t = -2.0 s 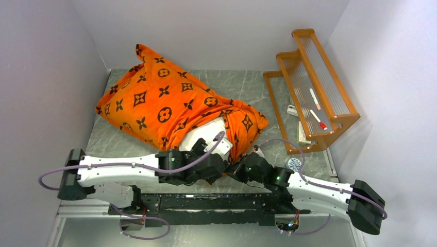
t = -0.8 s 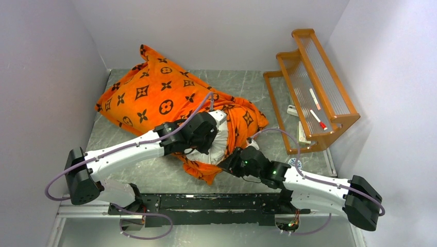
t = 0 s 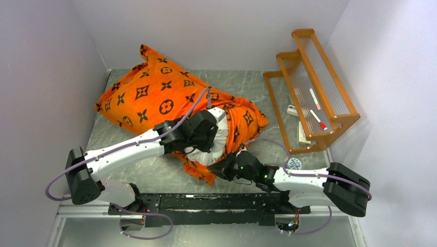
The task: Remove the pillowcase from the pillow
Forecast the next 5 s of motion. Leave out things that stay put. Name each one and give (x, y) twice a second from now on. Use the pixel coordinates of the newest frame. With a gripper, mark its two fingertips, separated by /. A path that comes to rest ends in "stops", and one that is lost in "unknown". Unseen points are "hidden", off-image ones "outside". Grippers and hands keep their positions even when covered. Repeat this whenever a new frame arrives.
white pillow: (183, 115) (183, 115) (183, 115) (183, 115) (180, 115) (177, 117) (175, 119) (175, 119) (175, 119) (175, 123) (174, 125)
robot's left gripper: (212, 144)/(212, 144) (209, 133)/(211, 134) (196, 157)/(210, 168) (201, 167)/(218, 174) (200, 156)/(201, 156) (182, 159)/(182, 159) (183, 167)/(183, 167) (179, 168)/(179, 168) (174, 166)/(175, 166) (187, 138)/(207, 149) (197, 143)/(212, 153)
robot's right gripper: (208, 169)/(208, 170) (211, 172)/(212, 173) (217, 169)/(217, 170) (216, 170)/(216, 171) (218, 164)/(218, 165) (213, 163)/(217, 165) (222, 142)/(234, 145) (225, 133)/(228, 133) (236, 135)/(237, 135) (231, 143)/(231, 143) (231, 143)/(232, 143)

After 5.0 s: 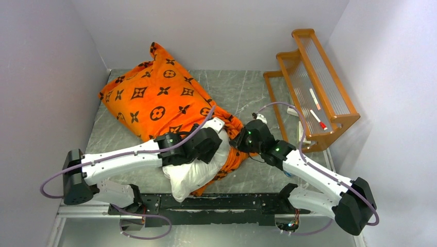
white pillow: (174, 125) (175, 126) (177, 127) (177, 127) (176, 127) (174, 126) (169, 124) (169, 123) (168, 122) stops
robot's left gripper: (198, 144)/(211, 152) (201, 150)/(201, 150) (196, 153)/(196, 153) (200, 144)/(215, 155) (215, 146)/(229, 163) (209, 151)/(210, 151) (197, 144)/(198, 144) (197, 146)/(197, 146) (194, 143)/(194, 143) (195, 144)/(196, 144) (187, 142)/(187, 142)
robot's right gripper: (230, 143)/(232, 144) (231, 142)/(235, 142) (243, 138)/(244, 138) (238, 144)/(240, 145) (239, 145)/(241, 146) (239, 144)/(241, 146) (233, 144)/(242, 150) (234, 150)/(235, 151) (230, 151)/(238, 156) (228, 160)/(230, 161) (238, 165)/(243, 168)

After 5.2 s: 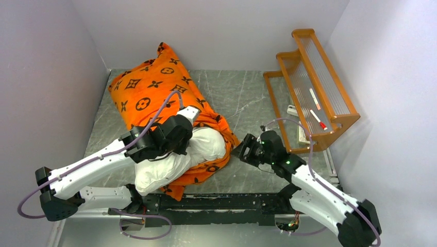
robot's left gripper: (187, 143)/(187, 143) (188, 143)/(188, 144) (182, 141)/(183, 141) (182, 141)/(183, 141) (183, 141)/(183, 141) (183, 141)/(184, 141) (185, 140)/(185, 140) (192, 145)/(192, 146) (200, 151)/(201, 151) stops
robot's right gripper: (230, 153)/(240, 158) (228, 148)/(229, 148) (226, 147)/(229, 148) (231, 150)/(237, 154) (223, 144)/(227, 147) (220, 145)/(223, 146) (225, 144)/(225, 144) (222, 138)/(222, 138) (227, 130)/(232, 132) (242, 140)/(253, 147) (222, 139)/(228, 147)

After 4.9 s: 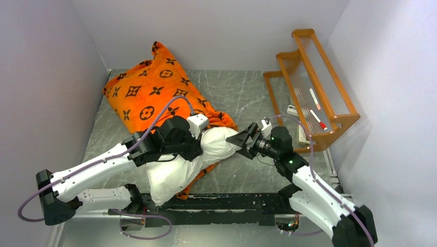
orange patterned pillowcase: (163, 109) (163, 106) (167, 110) (167, 111) (167, 111) (166, 111) (161, 112) (156, 113) (152, 112) (158, 112) (159, 108)
white pillow: (169, 126) (169, 126) (172, 128) (172, 128) (172, 128) (175, 129) (179, 130) (184, 130) (186, 128) (189, 126) (189, 119)
robot's left gripper: (203, 153)/(203, 153) (193, 144)/(206, 152) (209, 100)/(226, 113) (223, 120)/(230, 134) (220, 110)/(230, 124) (224, 121)/(227, 128) (208, 103)/(208, 103) (184, 97)/(184, 97) (184, 93)/(184, 94) (173, 88)/(191, 90) (156, 116)/(175, 119)
robot's right gripper: (227, 139)/(233, 148) (224, 140)/(224, 140) (232, 152)/(232, 152) (234, 152)/(234, 152) (236, 151)/(237, 151) (239, 151)/(240, 151) (250, 131)/(251, 131) (253, 123)/(254, 125) (259, 113)/(275, 121) (225, 164)/(238, 169) (215, 165)/(215, 165)

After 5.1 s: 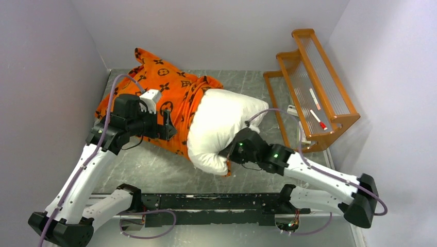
robot's left gripper: (160, 127)/(177, 131) (184, 145)/(198, 152) (197, 147)/(211, 150) (190, 144)/(190, 144) (191, 145)/(206, 149) (193, 146)/(193, 146) (196, 144)/(196, 144) (206, 151)/(207, 151) (207, 150)/(207, 150) (201, 150)/(202, 150) (202, 156)/(202, 157)
robot's right gripper: (221, 153)/(222, 153) (242, 145)/(242, 145) (241, 145)/(241, 146) (243, 144)/(243, 144) (242, 145)/(242, 145) (245, 143)/(245, 143) (244, 130)/(249, 133) (254, 129)/(269, 138) (241, 149)/(250, 161) (228, 150)/(229, 150) (255, 131)/(255, 131)

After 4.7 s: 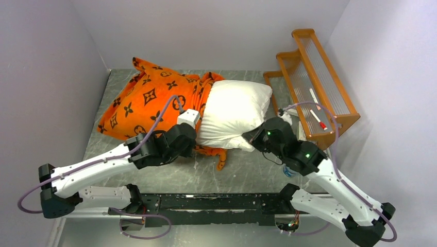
orange patterned pillowcase: (159, 108) (159, 117) (159, 126) (160, 132) (162, 137) (165, 141) (167, 142) (165, 142) (160, 144) (157, 146) (155, 148)
white pillow: (192, 110) (194, 116) (197, 123) (199, 129) (198, 136) (197, 142) (196, 146) (194, 147) (193, 146) (192, 148) (192, 150)
robot's left gripper: (194, 145)/(194, 145) (206, 169)/(207, 169) (192, 156)/(192, 156) (186, 146)/(186, 146) (192, 155)/(193, 155) (184, 133)/(198, 143) (192, 110)/(210, 117) (196, 107)/(210, 112) (201, 111)/(201, 111) (192, 114)/(193, 114) (186, 117)/(186, 117)
robot's right gripper: (245, 135)/(246, 135) (258, 132)/(258, 132) (260, 135)/(260, 135) (258, 135)/(260, 136) (262, 113)/(274, 119) (229, 134)/(242, 136) (226, 158)/(231, 161) (222, 155)/(227, 158) (226, 149)/(238, 153) (225, 112)/(245, 115) (230, 122)/(232, 122)

